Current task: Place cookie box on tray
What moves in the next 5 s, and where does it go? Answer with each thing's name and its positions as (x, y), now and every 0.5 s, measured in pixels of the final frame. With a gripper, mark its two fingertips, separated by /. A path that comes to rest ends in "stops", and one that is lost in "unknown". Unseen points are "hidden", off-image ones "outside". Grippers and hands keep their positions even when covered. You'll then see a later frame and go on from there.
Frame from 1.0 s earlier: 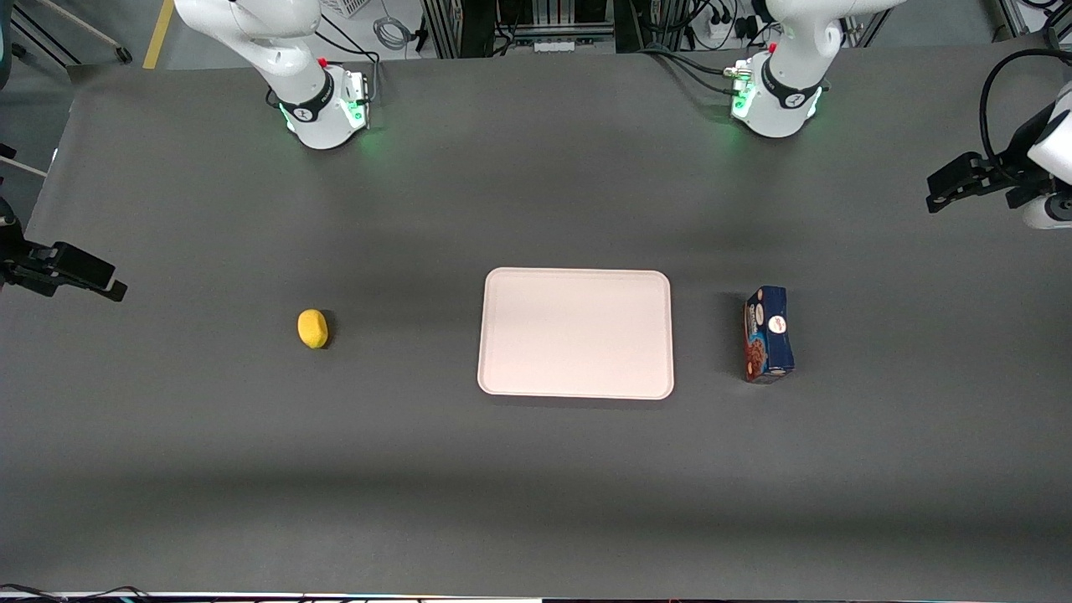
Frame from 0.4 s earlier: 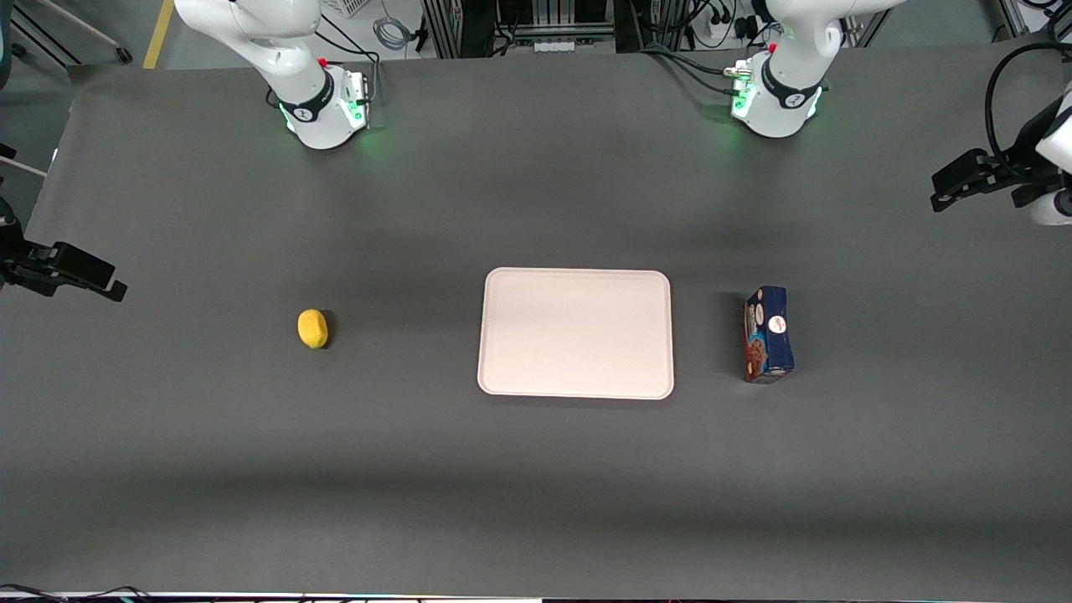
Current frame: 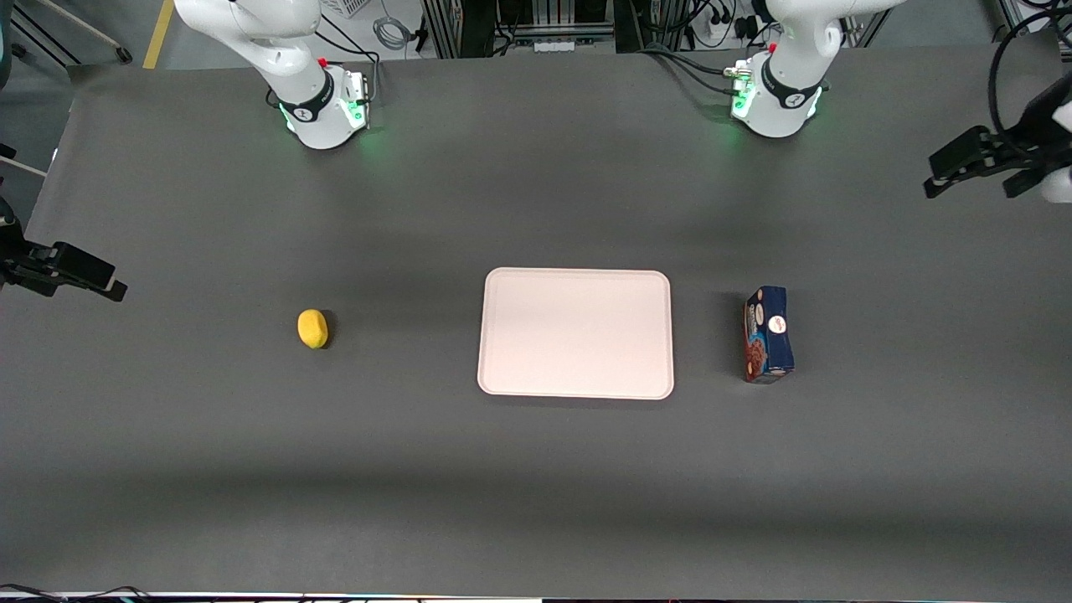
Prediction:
blue cookie box: (769, 335) (769, 335) (769, 335) (769, 335) (764, 337) (809, 323) (781, 255) (675, 313) (661, 324) stops
right gripper: (931, 162)/(926, 191) (817, 275)/(817, 296) (772, 312)/(772, 330) (752, 308)/(752, 332) (754, 313)/(754, 330) (802, 298)/(804, 320) (771, 230)/(774, 253) (655, 296)/(655, 310) (641, 305)/(641, 318) (656, 307)/(656, 327) (771, 256)/(773, 278)

